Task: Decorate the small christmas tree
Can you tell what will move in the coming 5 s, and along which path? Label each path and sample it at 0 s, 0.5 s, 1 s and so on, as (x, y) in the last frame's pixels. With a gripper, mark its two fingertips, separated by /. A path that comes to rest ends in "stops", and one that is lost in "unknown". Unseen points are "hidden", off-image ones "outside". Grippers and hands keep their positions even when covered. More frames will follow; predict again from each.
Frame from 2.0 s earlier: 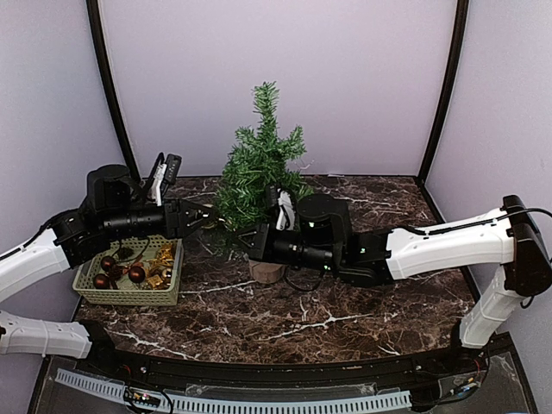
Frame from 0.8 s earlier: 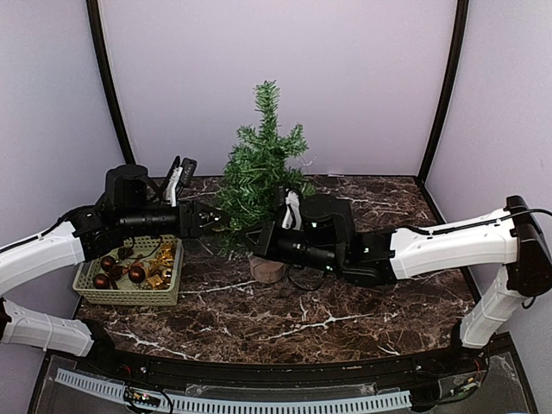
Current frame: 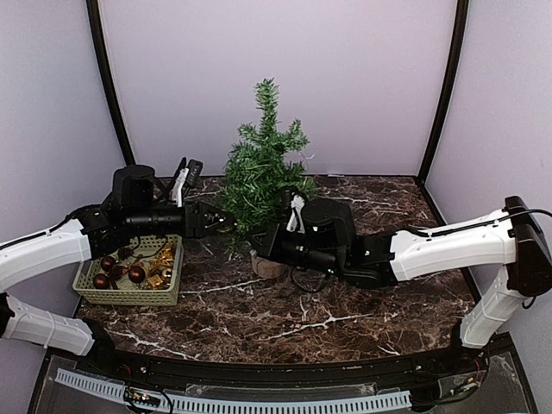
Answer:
shiny gold ball ornament: (225, 224) (227, 223) (230, 220) (232, 221) (232, 222) (230, 227) (228, 234) (226, 243) stops
robot's left gripper: (221, 215)/(230, 217) (223, 213)/(232, 215) (227, 209)/(236, 210) (230, 211)/(239, 213) (231, 211)/(240, 213) (229, 209)/(238, 211) (214, 209)/(226, 212) (203, 215)/(216, 217) (176, 222)/(196, 223) (147, 243)/(168, 235) (153, 258)/(171, 250)
robot's right gripper: (249, 234)/(249, 234) (254, 231)/(254, 231) (257, 228)/(258, 228) (258, 228)/(258, 228) (257, 227)/(258, 228) (256, 226)/(262, 229) (260, 221)/(268, 224) (266, 217)/(275, 220) (304, 194)/(321, 198) (353, 189)/(372, 196) (352, 207)/(369, 215)

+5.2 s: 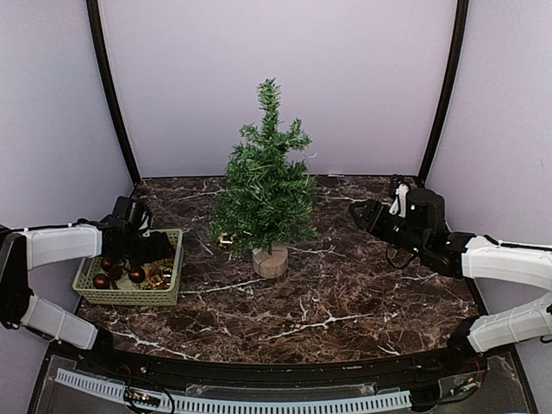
gold gift box ornament: (166, 254) (166, 254) (166, 254) (169, 246) (176, 242) (198, 262) (217, 279) (217, 280) (217, 280) (225, 283) (263, 286)
robot's left gripper: (153, 255)/(173, 250) (159, 247)/(175, 244) (161, 248)/(173, 246) (153, 228)/(164, 225) (182, 247)/(187, 243) (209, 283)/(211, 278) (218, 277)/(220, 271) (218, 277)/(220, 270) (219, 280)/(220, 272) (217, 282)/(219, 272) (192, 267)/(202, 255)
robot's right gripper: (351, 206)/(368, 215) (351, 207)/(367, 217) (350, 209)/(366, 219) (356, 199)/(371, 208) (321, 228)/(336, 219) (246, 278)/(271, 255) (206, 293)/(237, 267) (208, 291)/(230, 271) (208, 288)/(223, 274) (209, 288)/(219, 278) (257, 296)/(266, 288)

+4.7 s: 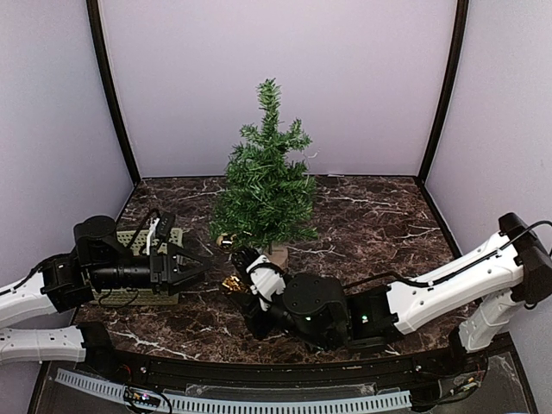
gold gift box ornament: (232, 285) (290, 286) (288, 272) (283, 263) (279, 260) (276, 258) stops
robot's left gripper: (204, 276)/(210, 264) (183, 263)/(196, 253) (179, 262)/(196, 253) (178, 262)/(195, 254) (179, 265)/(196, 259) (185, 267)/(200, 262) (195, 267)/(208, 265) (195, 264)/(208, 262) (194, 264)/(207, 262) (191, 263)/(205, 261) (184, 266)/(200, 264)
robot's right gripper: (225, 292)/(235, 283) (284, 292)/(293, 285) (288, 273)/(297, 268) (278, 267)/(287, 261) (275, 265)/(284, 259) (273, 263)/(283, 257) (271, 260)/(281, 253) (270, 261)/(280, 254) (266, 262)/(282, 251) (268, 271)/(293, 254) (281, 282)/(298, 270)

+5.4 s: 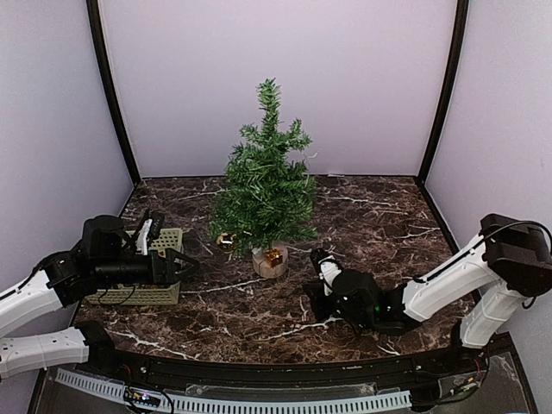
robot's left gripper: (181, 267)/(199, 265) (179, 271)/(199, 269) (179, 271)/(200, 269) (179, 270)/(199, 268) (172, 267)/(194, 265) (150, 259)/(172, 251) (147, 275)/(167, 266) (149, 287)/(166, 280) (147, 275)/(161, 270) (144, 271)/(162, 264) (152, 289)/(169, 282)
robot's right gripper: (304, 286)/(309, 283) (291, 272)/(294, 271) (284, 265)/(286, 264) (278, 261)/(280, 261) (281, 263)/(285, 262) (306, 250)/(323, 249) (319, 245)/(337, 245) (322, 247)/(339, 247) (321, 247)/(339, 247) (326, 237)/(344, 237) (327, 239)/(346, 239)

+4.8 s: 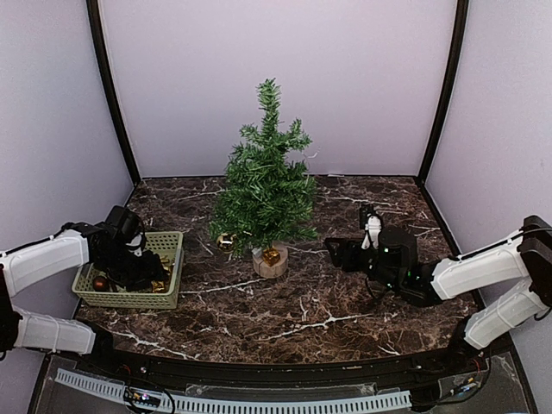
gold gift box ornament: (158, 285) (159, 287) hidden hidden (147, 230) (148, 227) (152, 224) (157, 232) (159, 236) (160, 237) (167, 235)
gold glitter lettering ornament: (155, 265) (155, 265) (153, 263) (153, 261) (155, 258) (151, 256) (157, 253) (156, 263) (158, 266) (161, 267) (162, 262)
robot's left gripper: (149, 285)/(168, 278) (154, 290)/(167, 284) (148, 278)/(160, 274) (151, 234)/(160, 229) (145, 232)/(154, 228) (143, 229)/(152, 225) (149, 224)/(154, 224) (154, 231)/(155, 234) (158, 237)/(155, 241) (160, 240)/(155, 243) (159, 235)/(151, 243)
robot's right gripper: (327, 239)/(345, 240) (329, 241)/(347, 241) (330, 240)/(349, 240) (347, 207)/(363, 208) (328, 219)/(345, 215) (234, 234)/(259, 215) (164, 255)/(187, 229) (168, 258)/(185, 236) (156, 252)/(165, 232) (155, 258)/(160, 246) (161, 256)/(165, 249)

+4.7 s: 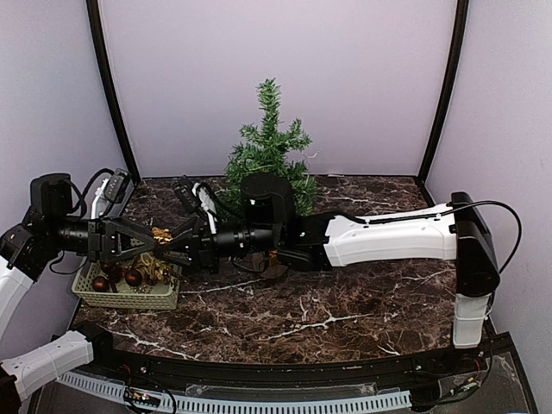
gold gift box ornament: (161, 236) (172, 234) (180, 213) (181, 212) (182, 214) (190, 220) (200, 235) (202, 222) (210, 216) (230, 224) (273, 281)
gold glitter lettering ornament: (160, 267) (163, 257) (170, 246) (171, 243) (172, 243) (173, 239) (180, 234) (180, 238) (179, 237) (171, 228) (175, 223)
robot's left gripper: (160, 239)/(153, 243) (154, 233)/(154, 243) (163, 242)/(156, 254) (169, 244)/(162, 252) (179, 250)/(175, 254) (177, 246)/(177, 246) (178, 240)/(178, 240) (177, 241)/(177, 241) (180, 247)/(180, 248) (171, 235)/(171, 235) (169, 231)/(169, 231)
robot's right gripper: (156, 256)/(160, 247) (168, 250)/(171, 243) (174, 229)/(179, 221) (175, 227)/(180, 220) (175, 227)/(180, 219) (181, 230)/(186, 222) (196, 255)/(201, 249) (206, 245)/(211, 239) (191, 218)/(198, 212) (220, 235)/(227, 229) (267, 294)/(274, 289)

